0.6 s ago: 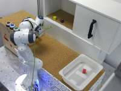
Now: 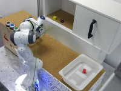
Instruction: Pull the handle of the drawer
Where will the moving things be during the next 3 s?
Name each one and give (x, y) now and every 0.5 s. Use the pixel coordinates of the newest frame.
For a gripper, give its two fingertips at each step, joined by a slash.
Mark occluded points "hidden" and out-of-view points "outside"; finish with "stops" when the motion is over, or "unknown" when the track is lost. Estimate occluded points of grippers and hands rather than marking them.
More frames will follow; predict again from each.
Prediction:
wooden drawer with black handle: (23, 31) (25, 33) (27, 34) (28, 35) (30, 37) (32, 38) (32, 39)
gripper: (36, 34)/(35, 33) (39, 36)/(38, 34) (41, 38)/(40, 36) (42, 38)/(41, 36) (45, 40)/(44, 38) (48, 41)/(47, 40) (49, 41)/(47, 40)

